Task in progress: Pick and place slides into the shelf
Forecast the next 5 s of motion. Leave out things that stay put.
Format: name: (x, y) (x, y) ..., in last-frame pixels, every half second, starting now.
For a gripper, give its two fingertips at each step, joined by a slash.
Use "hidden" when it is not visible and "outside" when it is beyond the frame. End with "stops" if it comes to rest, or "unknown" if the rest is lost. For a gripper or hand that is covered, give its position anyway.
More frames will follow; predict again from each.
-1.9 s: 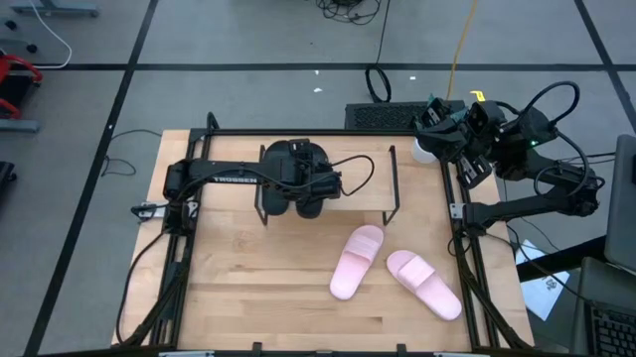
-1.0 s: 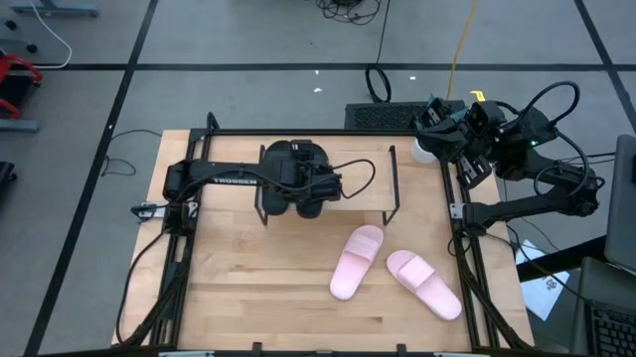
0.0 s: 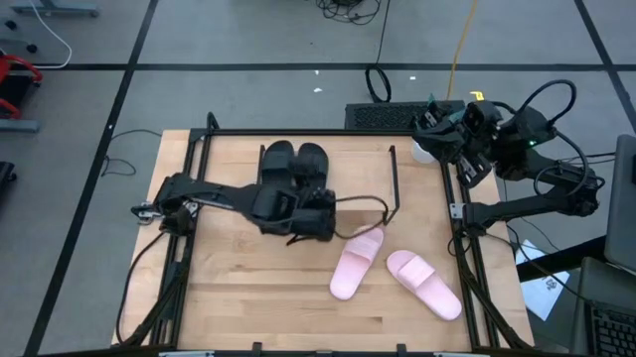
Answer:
robot's left gripper: (319, 165)/(320, 182) (292, 187)/(299, 209) (274, 209)/(281, 233) (273, 210)/(279, 233) (273, 225)/(276, 249) (271, 231)/(273, 255) (271, 231)/(272, 256) (270, 234)/(271, 258) (270, 233)/(271, 258) (270, 235)/(270, 260) (268, 240)/(268, 264)
robot's right gripper: (414, 135)/(414, 135) (430, 205)/(430, 205) (426, 269)/(426, 269) (392, 328)/(392, 328) (364, 316)/(364, 316) (383, 291)/(383, 291) (370, 284)/(370, 284) (360, 286)/(363, 278) (354, 288)/(356, 279) (356, 292)/(358, 283) (354, 294)/(359, 283)

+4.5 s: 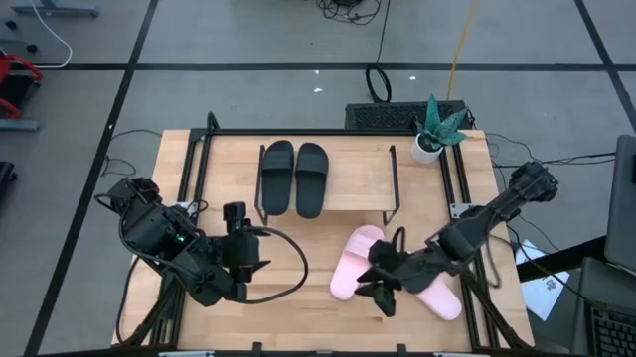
robot's left gripper: (270, 236)/(270, 261) (268, 240)/(268, 265) (265, 246)/(264, 271) stops
robot's right gripper: (355, 293)/(357, 283) (356, 294)/(361, 283) (359, 285)/(364, 275) (334, 303)/(338, 291) (350, 273)/(356, 263) (372, 266)/(376, 256) (364, 265)/(368, 255) (365, 256)/(369, 247) (368, 249)/(371, 240) (364, 253)/(367, 243) (364, 253)/(367, 244)

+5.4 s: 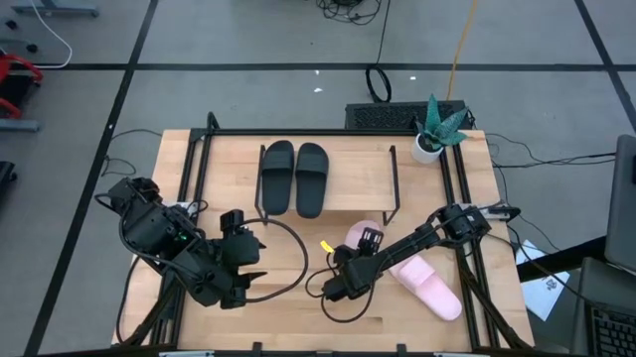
pink slide sandal: (356, 258) (357, 259) (358, 260) (360, 261) (359, 279) (358, 282) (361, 252) (366, 205) (360, 183) (355, 162) (350, 162)
robot's left gripper: (265, 248)/(266, 272) (265, 248)/(266, 272) (265, 248)/(266, 272) (265, 248)/(266, 272) (265, 248)/(266, 272) (265, 248)/(266, 272) (265, 247)/(266, 272) (265, 247)/(267, 271) (264, 247)/(267, 271) (273, 228)/(277, 251) (276, 219)/(281, 241)
robot's right gripper: (364, 253)/(367, 244) (366, 256)/(369, 246) (368, 253)/(369, 251) (371, 258)/(371, 258) (370, 266)/(370, 266) (364, 264)/(364, 264) (371, 232)/(371, 232) (372, 178)/(372, 178) (374, 142)/(374, 142) (366, 139)/(366, 139) (356, 143)/(356, 143)

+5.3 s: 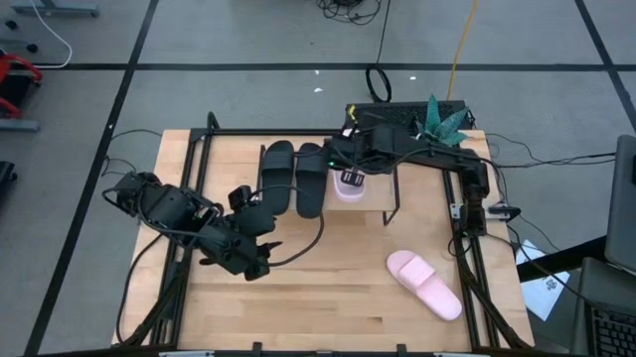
pink slide sandal: (348, 163) (349, 172) (346, 178) (346, 178) (347, 180) (348, 181) (345, 180) stops
robot's left gripper: (275, 220)/(281, 243) (275, 223)/(280, 245) (274, 225)/(278, 249) (272, 232)/(275, 256) stops
robot's right gripper: (358, 142)/(358, 142) (360, 152)/(360, 152) (354, 156)/(354, 156) (354, 156)/(354, 156) (358, 157)/(358, 157) (357, 160)/(357, 160) (350, 159)/(350, 159) (349, 157)/(349, 157) (350, 161)/(350, 161) (347, 163)/(348, 162) (345, 167)/(345, 166)

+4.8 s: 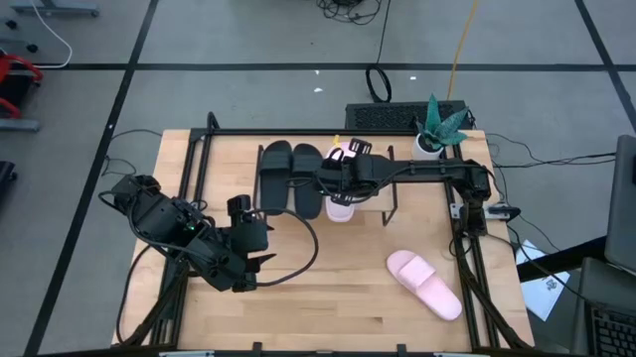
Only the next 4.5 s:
robot's left gripper: (273, 230)/(274, 254) (273, 230)/(274, 254) (273, 230)/(274, 254) (273, 230)/(274, 254) (273, 230)/(274, 254) (273, 230)/(274, 254) (273, 230)/(274, 254) (273, 230)/(274, 254) (265, 245)/(267, 270) (260, 252)/(263, 277)
robot's right gripper: (345, 167)/(345, 166) (344, 168)/(345, 166) (343, 174)/(346, 166) (345, 176)/(348, 168) (345, 177)/(348, 169) (346, 178)/(349, 170) (347, 186)/(350, 177) (359, 208)/(363, 200) (400, 278)/(401, 268) (411, 332)/(409, 321)

